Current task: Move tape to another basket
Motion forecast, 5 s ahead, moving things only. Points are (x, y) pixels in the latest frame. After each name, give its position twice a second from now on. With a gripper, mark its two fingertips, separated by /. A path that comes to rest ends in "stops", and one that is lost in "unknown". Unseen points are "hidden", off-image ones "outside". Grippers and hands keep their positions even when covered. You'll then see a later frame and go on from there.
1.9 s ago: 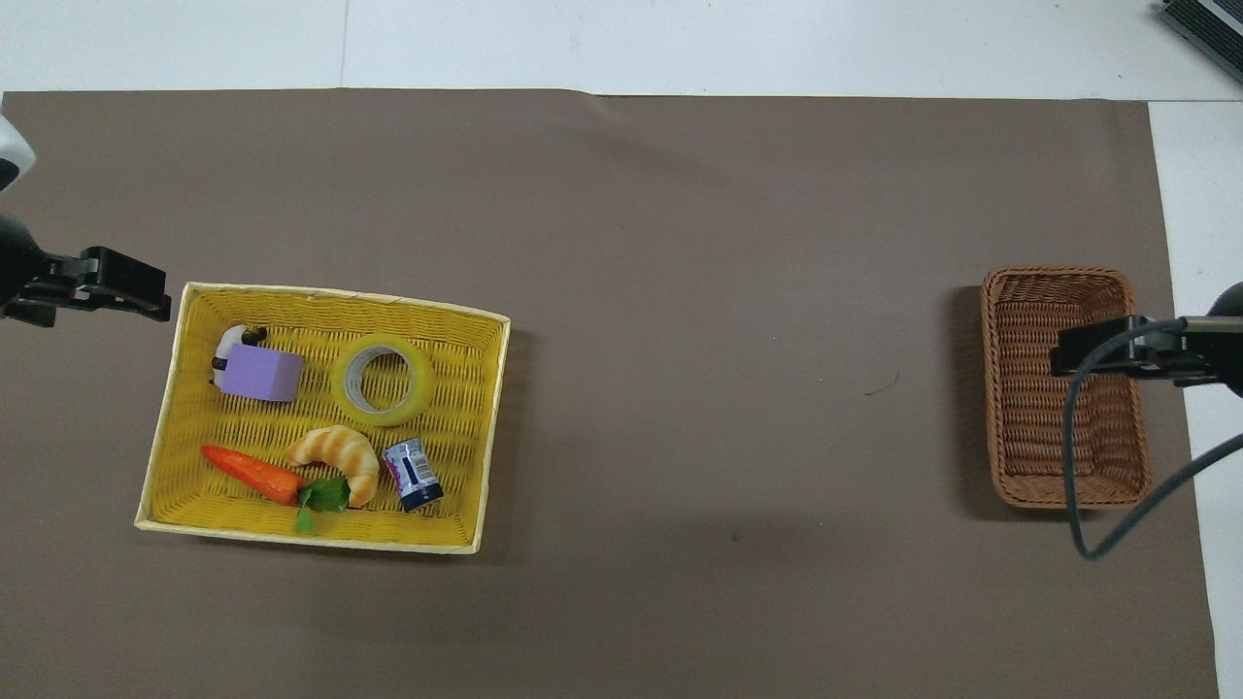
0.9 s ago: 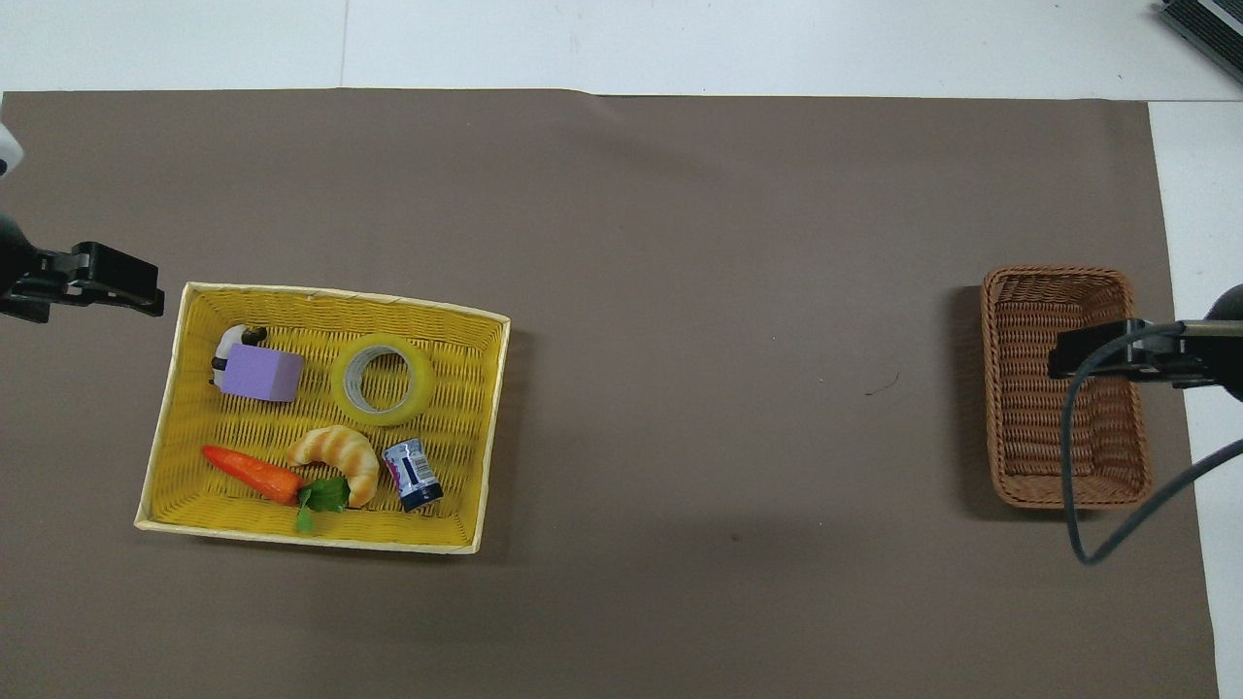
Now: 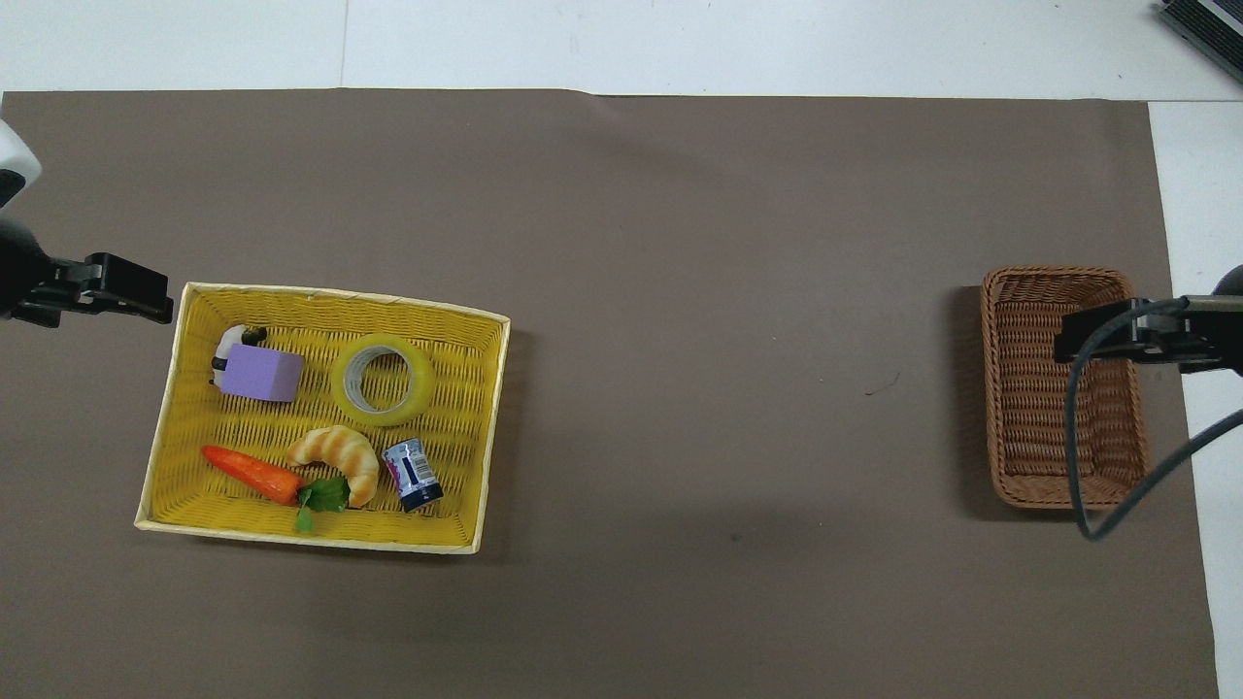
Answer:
robot's left gripper: (158, 312)/(53, 317) (155, 316)/(49, 318) (158, 326)/(54, 323) (177, 335)/(77, 330) (205, 340)/(111, 334) (264, 349)/(179, 340) (324, 365)/(247, 356) (368, 368)/(303, 362) (372, 371)/(333, 370) (369, 373)/(353, 373) (366, 357)/(349, 356)

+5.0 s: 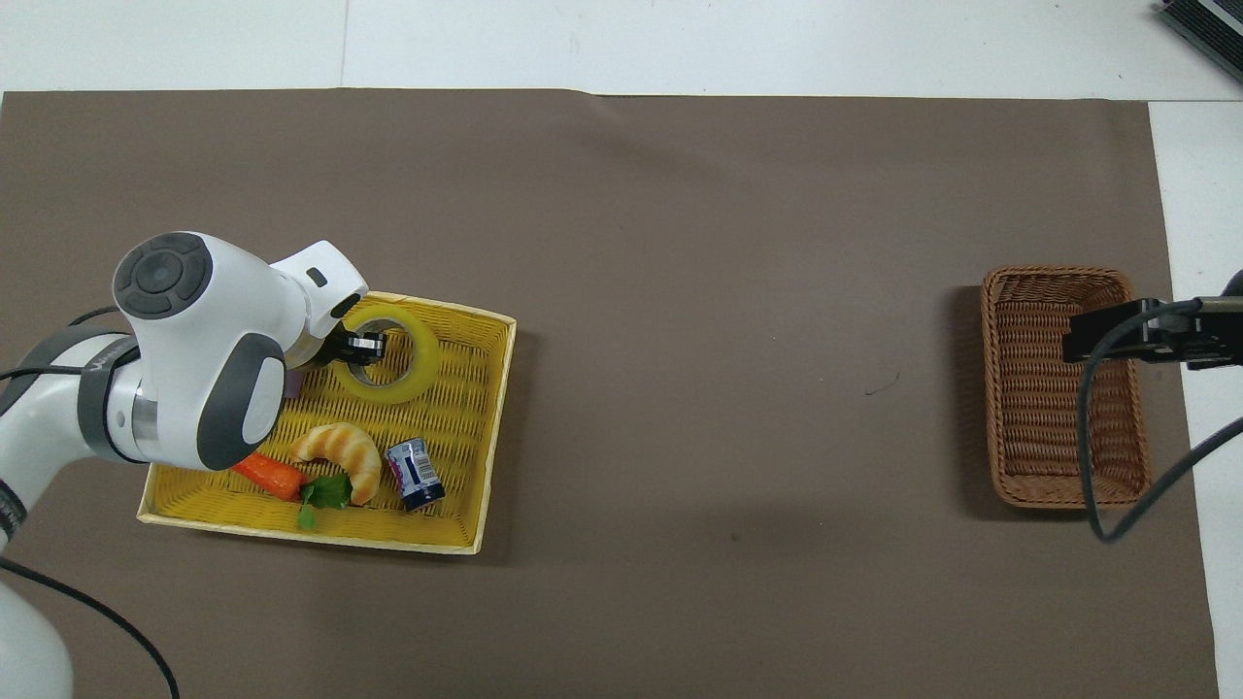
yellow tape roll: (385, 355) (356, 346) (310, 349) (292, 354) (327, 364) (458, 403) (560, 422) (592, 418) (600, 416) (619, 416) (626, 416)
robot's left gripper: (365, 355)/(348, 354) (338, 347)/(320, 347) (289, 354)/(269, 354) (267, 358)/(245, 358) (336, 373)/(316, 373) (433, 402)/(414, 401) (524, 419)/(505, 418) (567, 414)/(547, 414) (580, 410)/(560, 411) (594, 419)/(573, 420) (599, 404)/(559, 408)
robot's right gripper: (1189, 356)/(1075, 349) (1188, 356)/(1074, 349) (1129, 356)/(1025, 349) (957, 341)/(866, 344) (798, 358)/(718, 344) (697, 352)/(633, 318) (664, 362)/(609, 318) (668, 387)/(615, 356) (683, 384)/(633, 353) (680, 386)/(646, 365) (688, 386)/(658, 367)

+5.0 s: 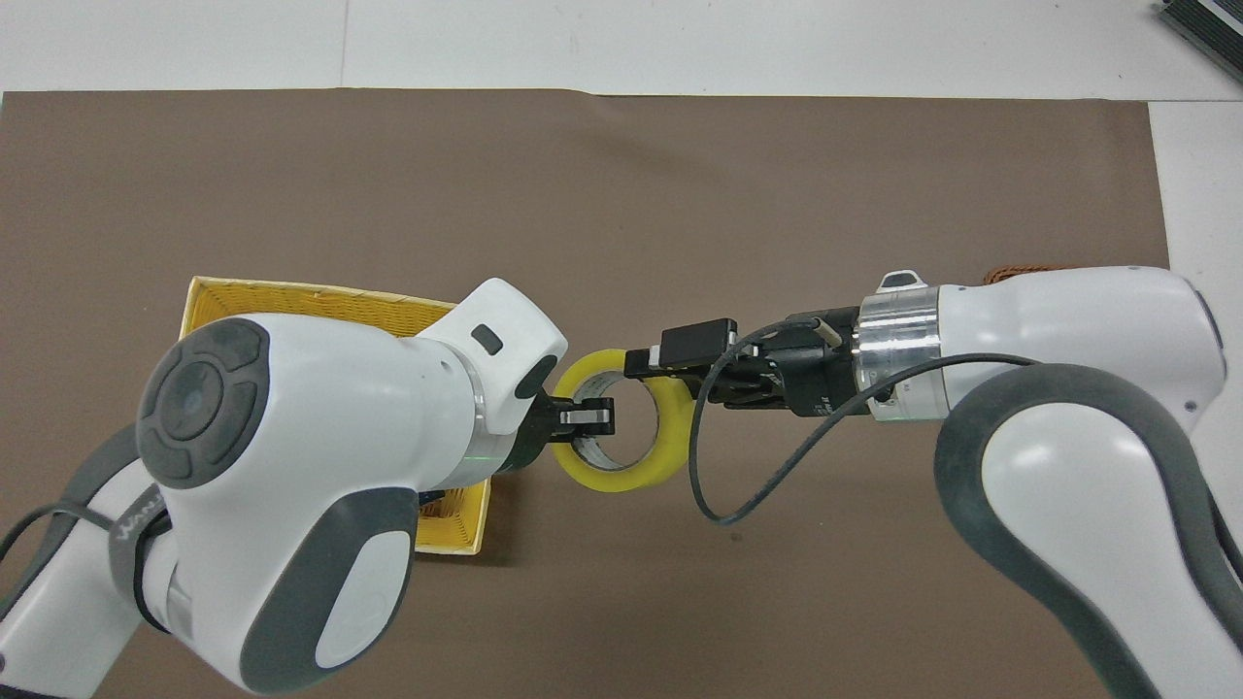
yellow tape roll: (623, 421) (667, 359) (762, 353) (970, 351) (1103, 374) (1132, 339) (1111, 328) (1083, 338) (1060, 359) (1050, 375) (1046, 385)
robot's left gripper: (598, 407)/(563, 410) (580, 375)/(494, 394) (457, 338)/(376, 369) (311, 318)/(225, 337) (150, 356)/(49, 358) (124, 330)/(16, 330) stops
robot's right gripper: (685, 387)/(656, 367) (736, 377)/(711, 356) (859, 364)/(835, 345) (1017, 376)/(989, 367) (1139, 390)/(1099, 400) (1174, 351)/(1138, 381) (1149, 339)/(1117, 373) (1126, 349)/(1096, 383) (1108, 370)/(1066, 410) (1080, 374)/(1021, 413) (1047, 352)/(968, 365)

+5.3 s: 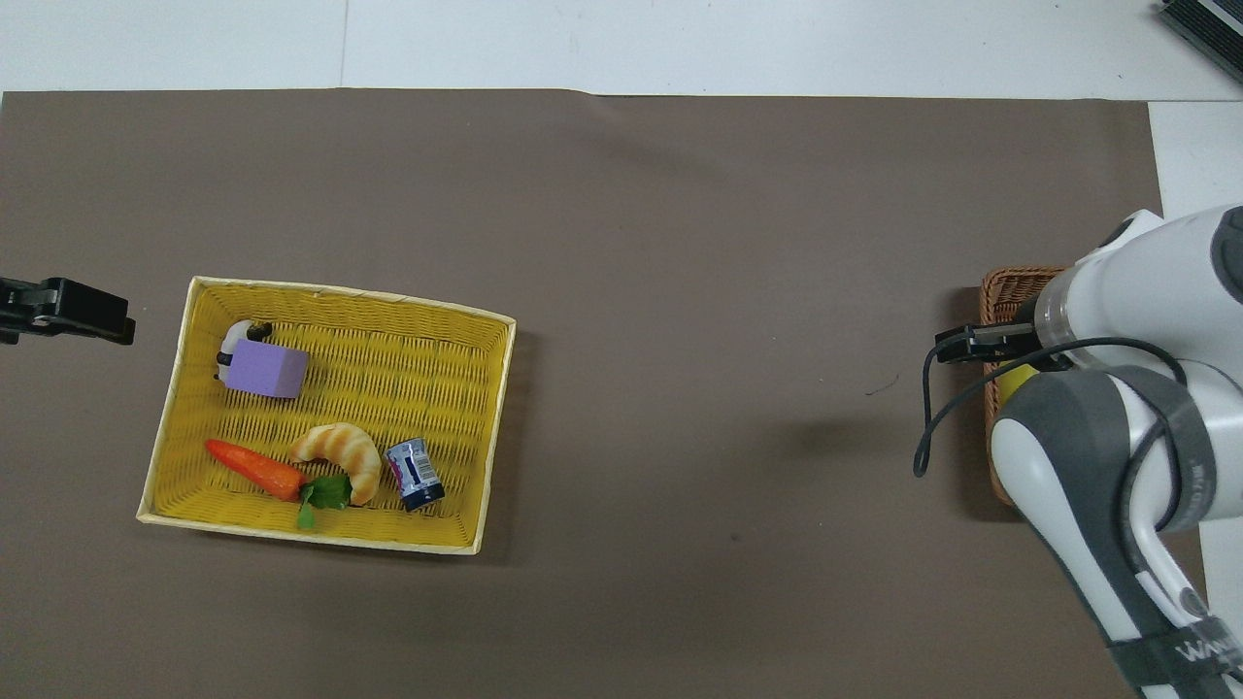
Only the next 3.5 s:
robot's right gripper: (1044, 350)/(958, 355) (1128, 339)/(1022, 338) (1236, 349)/(1111, 337) (1228, 374)/(1104, 364) (1240, 373)/(1117, 369) (1222, 374)/(1103, 373) (1211, 378)/(1095, 377) unknown

